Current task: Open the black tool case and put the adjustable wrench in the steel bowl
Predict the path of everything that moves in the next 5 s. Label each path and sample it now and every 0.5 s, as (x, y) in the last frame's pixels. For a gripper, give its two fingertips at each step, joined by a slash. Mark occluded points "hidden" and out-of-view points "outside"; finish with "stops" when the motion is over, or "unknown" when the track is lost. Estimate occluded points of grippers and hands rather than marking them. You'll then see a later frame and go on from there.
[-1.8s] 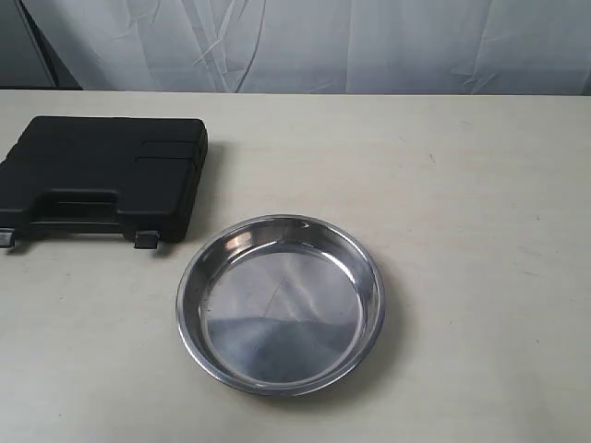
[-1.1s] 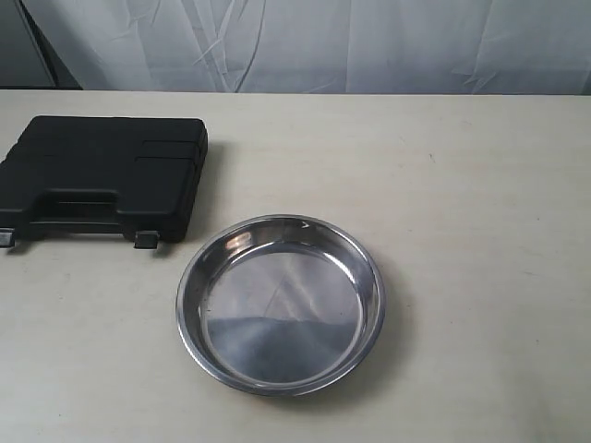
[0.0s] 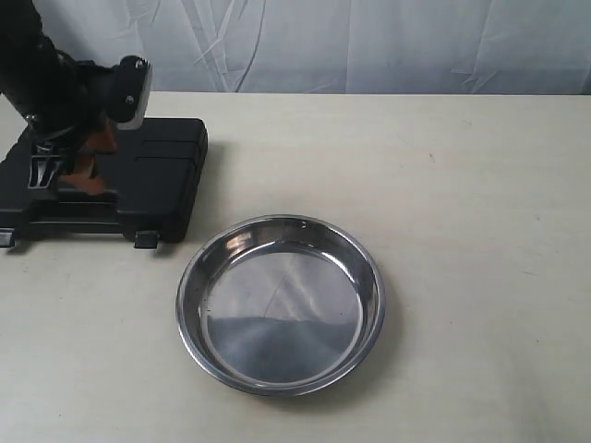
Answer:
robot's left gripper: (109, 144)/(99, 182) (80, 187)/(62, 223) (95, 197)/(79, 232) (104, 198)/(90, 233) (108, 198)/(96, 231) (111, 208)/(100, 241) (102, 218)/(97, 231) (96, 207)/(92, 221) (98, 209)/(94, 222) (112, 212)/(110, 226) (116, 200)/(115, 213)

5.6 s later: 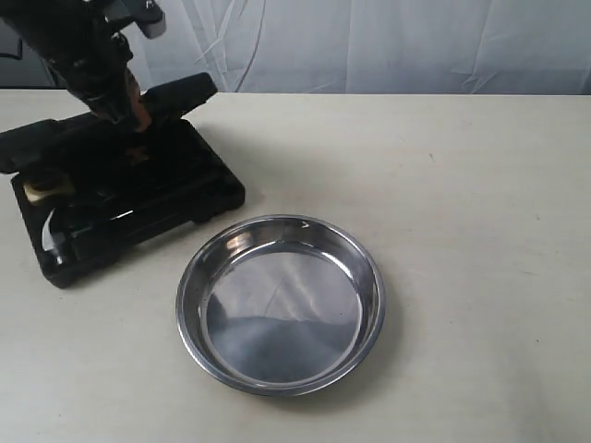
black tool case: (117, 177) (143, 166) (146, 152) (142, 146) (132, 143) (126, 145) (144, 179) stops
round steel bowl: (281, 305) (301, 319) (305, 322) stops
black-handled adjustable wrench: (137, 186) (192, 199) (205, 192) (203, 187) (194, 182) stops
robot's left gripper: (140, 109)/(146, 120) (152, 28)/(161, 35) (127, 5)/(137, 17) outside/(124, 7) outside/(80, 11) outside/(75, 24) outside/(58, 23) (120, 117)/(120, 118) (198, 151)/(199, 151) (149, 53)/(149, 53) (125, 176)/(126, 176)

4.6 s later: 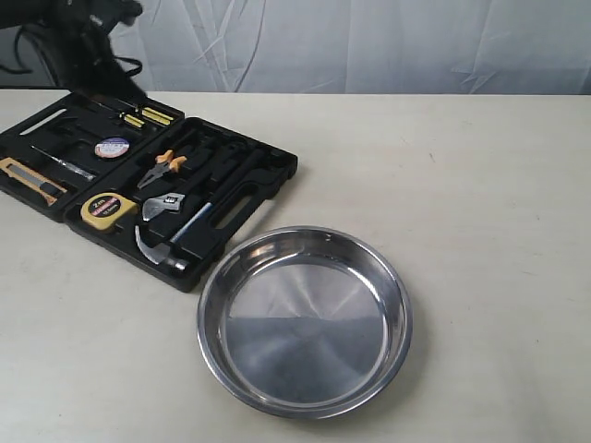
black-handled adjustable wrench: (192, 181) (192, 181) (192, 181) (192, 181) (192, 181) (192, 175) (193, 162) (193, 149) (214, 159) (277, 198) (285, 251)
robot's left gripper: (109, 82)/(109, 82) (156, 180)/(157, 180) (190, 113)/(190, 113) (151, 158)/(151, 159) (165, 146)/(197, 159) (185, 177)/(213, 192) (192, 184)/(206, 191) (191, 157)/(205, 165) (213, 158)/(227, 165) (274, 196)/(288, 207) (290, 256)/(304, 271)

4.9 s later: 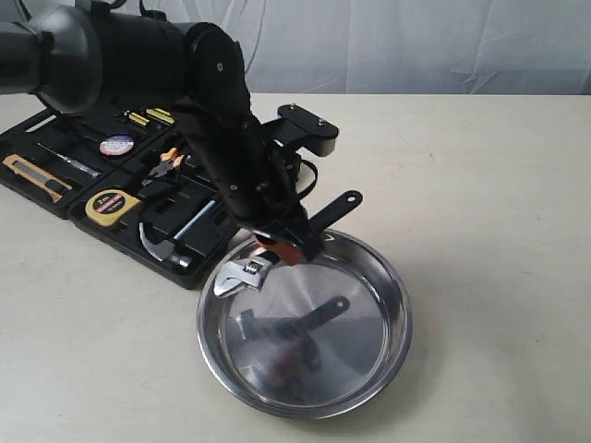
black-handled adjustable wrench: (284, 245) (289, 276) (287, 280) (292, 320) stops
robot's left gripper: (285, 245)/(299, 259) (290, 277)/(304, 291) (288, 280)/(303, 294) (274, 272)/(290, 290) (205, 101)/(205, 102) (35, 59)/(36, 59) outside outside outside stops

